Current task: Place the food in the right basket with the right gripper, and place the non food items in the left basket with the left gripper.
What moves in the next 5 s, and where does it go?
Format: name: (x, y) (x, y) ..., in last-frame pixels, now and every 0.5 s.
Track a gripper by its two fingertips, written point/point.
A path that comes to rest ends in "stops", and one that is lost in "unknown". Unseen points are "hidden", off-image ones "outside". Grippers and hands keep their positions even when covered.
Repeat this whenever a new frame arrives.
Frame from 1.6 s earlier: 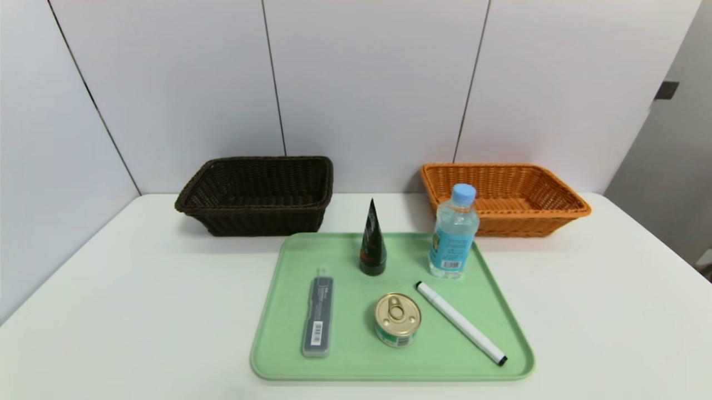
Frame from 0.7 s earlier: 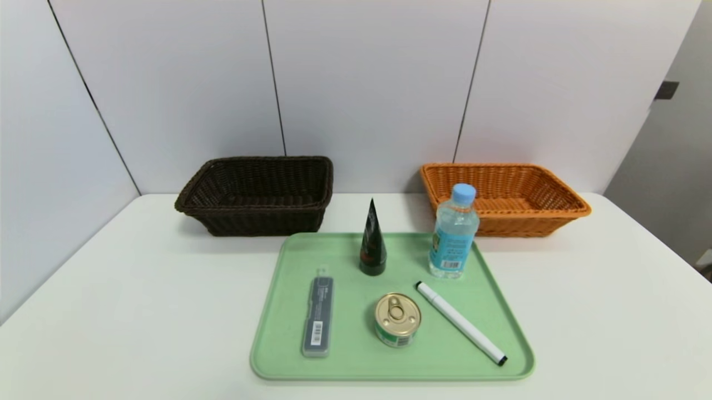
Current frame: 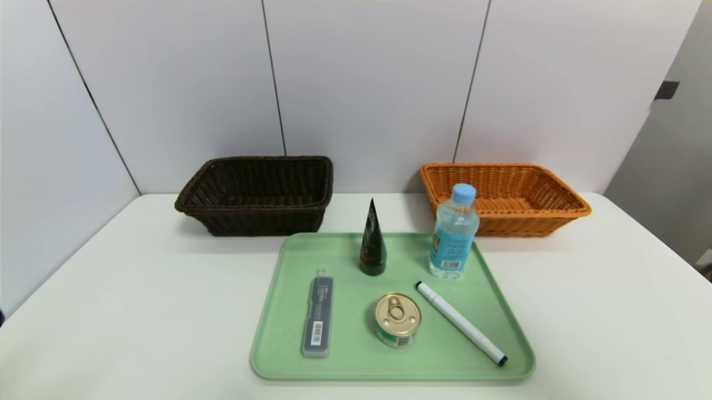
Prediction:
robot's left gripper: outside/(4, 290) (46, 214)/(112, 212) (84, 217)/(145, 205) (119, 206)/(172, 193) (123, 221)/(175, 210) (127, 223)/(179, 212) (127, 223)/(180, 212) (130, 223)/(183, 212) (131, 223)/(183, 213) (134, 224)/(187, 214) (137, 226)/(189, 215)
robot's right gripper: (696, 136)/outside (536, 203)/(590, 206) (521, 267)/(589, 268) (498, 312)/(568, 296) (444, 274)/(504, 263) (434, 265)/(492, 256) (435, 254)/(492, 247) (424, 235)/(479, 232) (423, 227)/(475, 226) (429, 229)/(469, 228) (436, 227)/(460, 226)

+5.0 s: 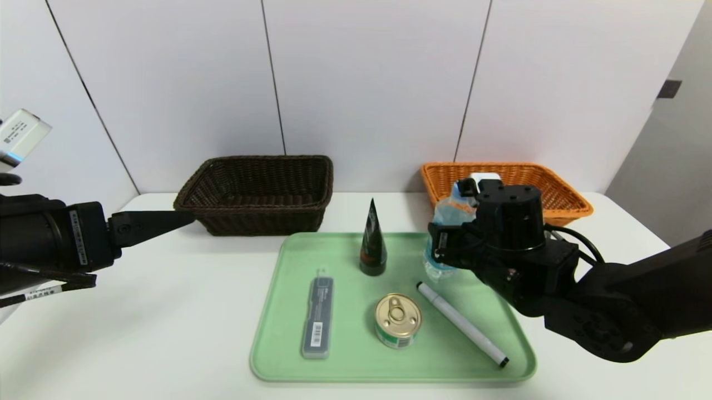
water bottle with blue cap: (451, 232) (459, 190) (468, 148) (503, 117) (500, 142) (482, 163) (474, 172) (472, 175) stops
robot's left gripper: (137, 226)/(189, 215) (139, 226)/(191, 216) (140, 227)/(193, 217) (142, 228)/(194, 217) (145, 229)/(198, 219) (147, 231)/(199, 221) (150, 233)/(202, 223) (154, 229)/(206, 218) stops
robot's right gripper: (436, 227)/(460, 226) (436, 207)/(462, 205) (450, 142)/(479, 143) (493, 110)/(519, 114) (486, 135)/(508, 139) (470, 162)/(490, 165) (464, 168)/(483, 170) (461, 171)/(480, 174) (460, 168)/(481, 170) (454, 166)/(487, 169) (453, 148)/(495, 152)

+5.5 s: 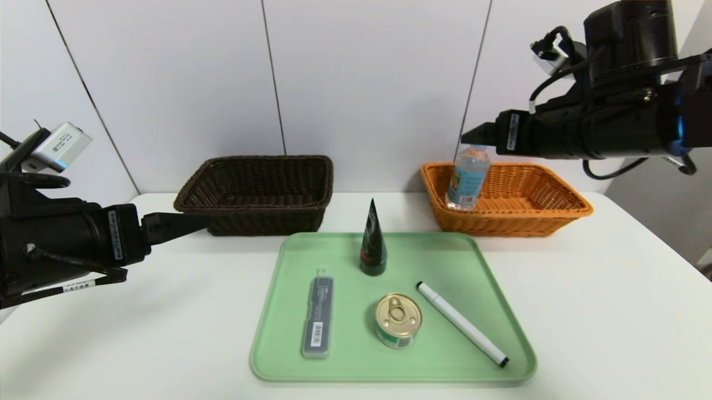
white marker pen: (461, 323) (461, 323) (461, 323) (461, 323) (461, 323) (461, 323) (461, 323) (459, 321) hidden hidden (429, 306)
robot's left gripper: (157, 231)/(208, 220) (156, 236)/(208, 224) (158, 238)/(209, 227) (162, 240)/(213, 229) (163, 241)/(214, 231) (164, 240)/(215, 229) (166, 240)/(217, 230) (167, 241)/(218, 231) (169, 243)/(219, 232) (174, 237)/(224, 227) (179, 239)/(228, 228)
robot's right gripper: (469, 145)/(523, 148) (467, 236)/(528, 226) (418, 271)/(477, 261) (405, 311)/(463, 289) (391, 320)/(448, 292) (404, 338)/(458, 301) (405, 362)/(454, 319) (387, 348)/(435, 309) (380, 348)/(428, 310) (372, 342)/(420, 305) (362, 335)/(410, 300)

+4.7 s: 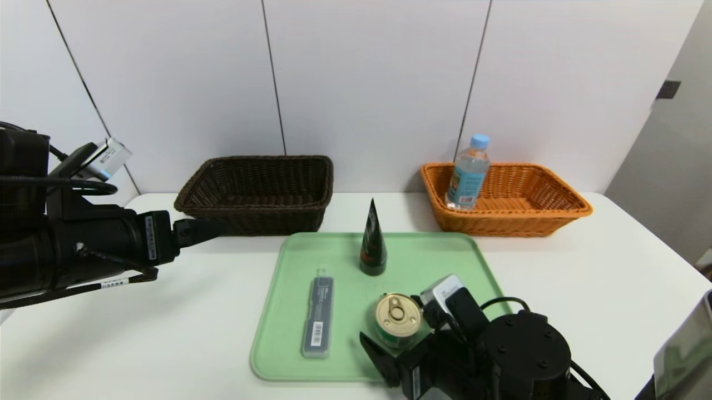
small can with gold lid: (397, 320) (397, 320) (397, 321) (392, 312) (392, 275) (440, 189) (524, 111) (574, 105) (550, 141) (530, 169) (522, 182)
robot's right gripper: (366, 337)/(415, 302) (361, 334)/(409, 299) (368, 328)/(407, 300) (373, 320)/(400, 301) (371, 294)/(400, 276) (416, 174)/(449, 167) (517, 98)/(553, 98) (562, 112)/(596, 115) (537, 153)/(565, 158) (520, 172)/(545, 177) (511, 183)/(535, 187)

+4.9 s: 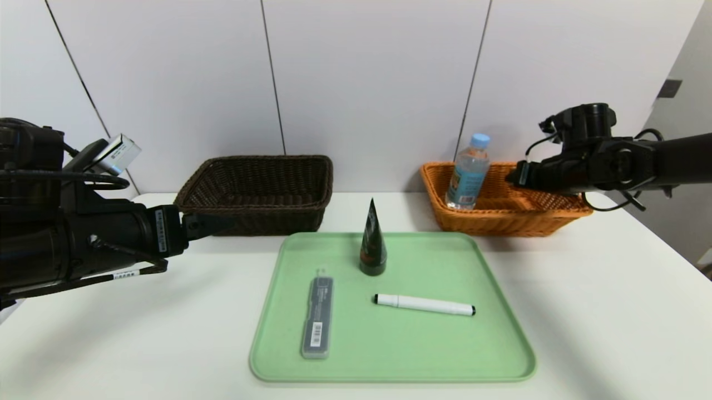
small can with gold lid: (522, 177) (521, 195) (521, 206) stops
robot's left gripper: (182, 233)/(231, 222) (182, 232)/(231, 222) (178, 224)/(227, 214) (192, 213)/(240, 203) (230, 267)/(290, 271) (258, 276)/(326, 287) (300, 291)/(367, 297) (301, 302)/(363, 315) (299, 303)/(357, 313) (302, 302)/(358, 311) (309, 305)/(347, 311)
robot's right gripper: (513, 181)/(536, 185) (507, 182)/(536, 187) (506, 184)/(545, 189) (525, 151)/(574, 157) (596, 151)/(664, 160) (646, 209)/outside (640, 268)/(710, 265) (616, 266)/(684, 266) (611, 261)/(678, 262) stops

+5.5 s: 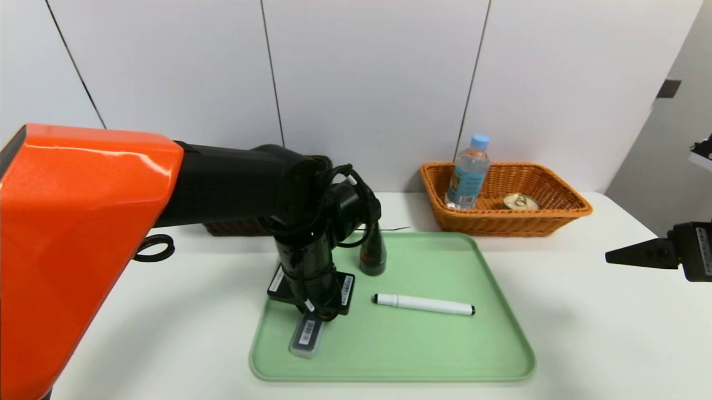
flat grey plastic case: (314, 314) (318, 290) (300, 216) (275, 199) (249, 182) (245, 186) (246, 194) (251, 201) (251, 201) (251, 201) hidden
robot's left gripper: (309, 310)/(327, 314) (316, 283)/(334, 286) (293, 207)/(312, 204) (246, 157)/(260, 148) (247, 181)/(256, 171) (242, 192)/(252, 182) (243, 195)/(252, 185) (237, 197)/(256, 177) (237, 162)/(268, 135) (262, 157)/(312, 136) (291, 212)/(352, 203)
robot's right gripper: (611, 260)/(678, 259) (616, 258)/(683, 258) (617, 258)/(684, 258) (615, 262)/(682, 262) (622, 273)/(690, 271) (625, 281)/(694, 278) (626, 281)/(695, 278) (631, 281)/(700, 278) (634, 281)/(704, 277) (642, 281)/outside (639, 291)/(709, 289)

